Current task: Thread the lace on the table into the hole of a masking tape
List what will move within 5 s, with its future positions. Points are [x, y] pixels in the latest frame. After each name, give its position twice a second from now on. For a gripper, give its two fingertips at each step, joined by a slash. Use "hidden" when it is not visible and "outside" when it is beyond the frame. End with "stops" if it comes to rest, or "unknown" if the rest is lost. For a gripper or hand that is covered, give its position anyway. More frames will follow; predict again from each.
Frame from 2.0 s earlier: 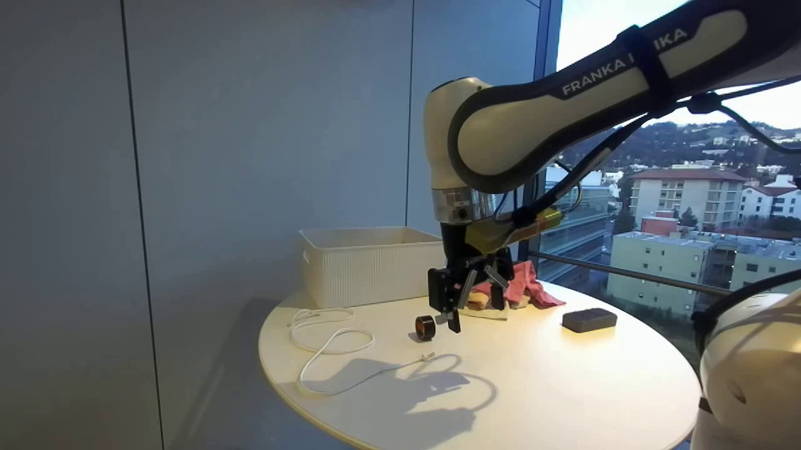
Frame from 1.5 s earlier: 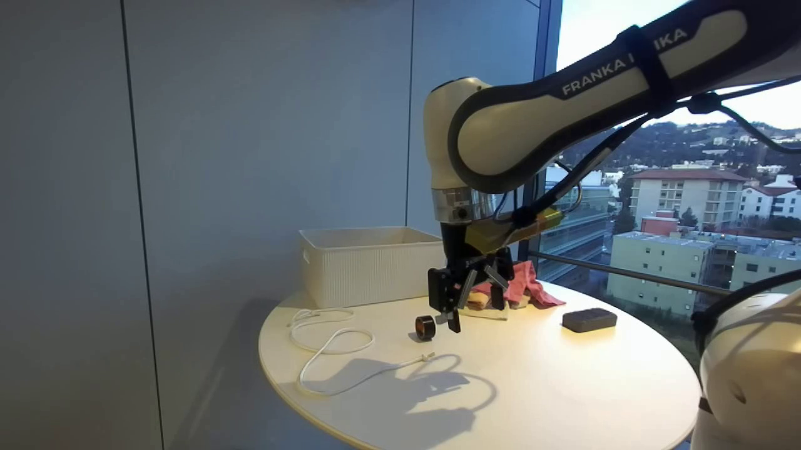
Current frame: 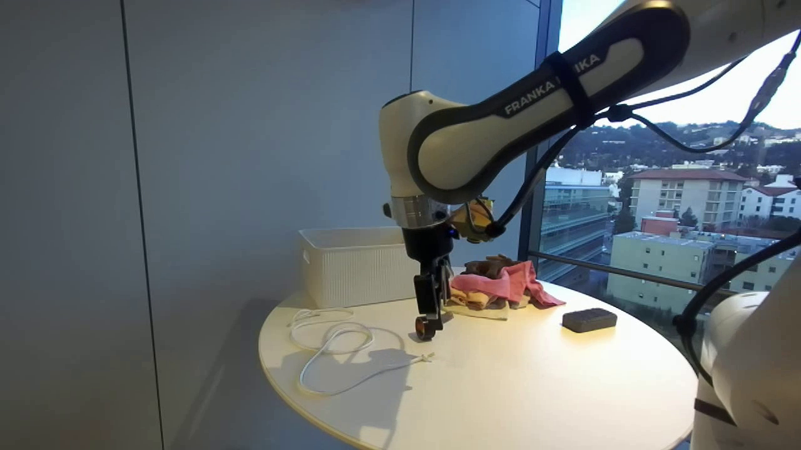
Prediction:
gripper: [444, 297]/[436, 326] [406, 321]/[412, 350] [412, 343]/[421, 371] [412, 349]/[422, 372] [413, 361]/[418, 370] [416, 369]/[417, 371] [399, 351]/[400, 353] [391, 332]/[393, 338] [386, 328]/[391, 346] [370, 334]/[387, 359] [371, 355]/[392, 376]

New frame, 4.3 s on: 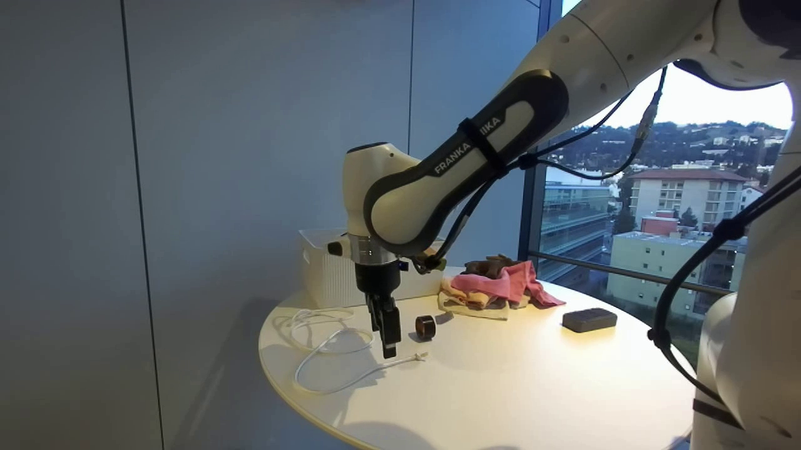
gripper: [377, 330]/[389, 354] [368, 350]/[389, 372] [373, 361]/[387, 375] [379, 373]/[381, 374] [381, 355]/[383, 357] [384, 342]/[386, 344] [380, 344]/[382, 345] [379, 336]/[381, 337] [378, 339]/[381, 341] [376, 338]/[379, 340] [390, 334]/[392, 335]

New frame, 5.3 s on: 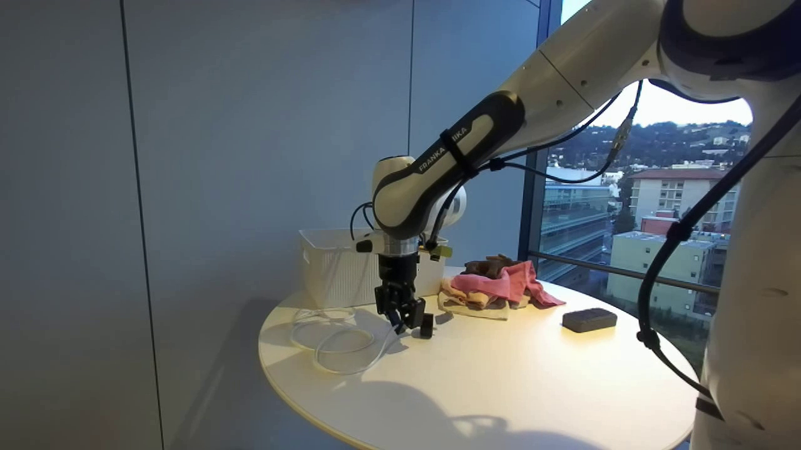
gripper: [399, 335]/[401, 336] [406, 337]/[408, 338] [416, 333]/[418, 335] [419, 330]/[424, 336] [393, 325]/[408, 342] [394, 280]/[400, 302] [431, 272]/[429, 292] [446, 291]/[452, 309] [446, 319]/[457, 338] [444, 324]/[451, 338] [445, 336]/[446, 338]

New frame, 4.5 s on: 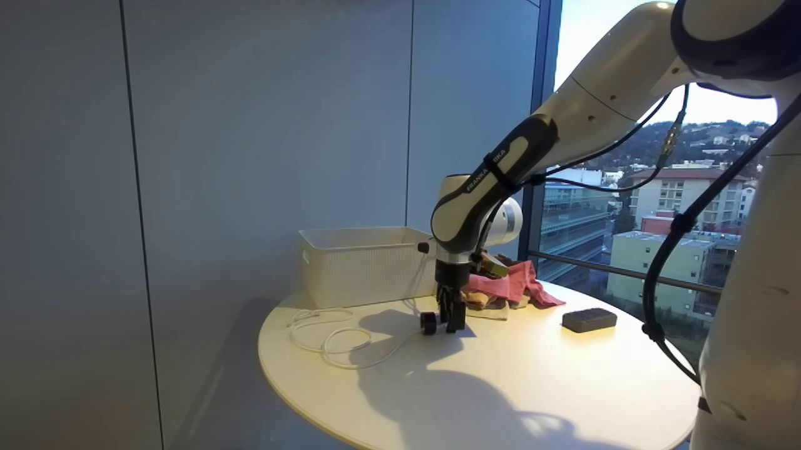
white lace: [357, 336] [356, 337] [356, 337] [357, 336] [357, 336] [357, 336] [357, 336] [357, 336] [357, 336] [363, 331] [372, 324]
gripper: [444, 325]/[450, 338] [445, 336]/[446, 338] [452, 318]/[453, 320] [456, 308]/[458, 314] [436, 306]/[449, 322] [433, 311]/[451, 328] [433, 317]/[450, 334] [434, 322]/[443, 330] [438, 326]/[439, 328] [445, 309]/[446, 310] [485, 284]/[485, 286]

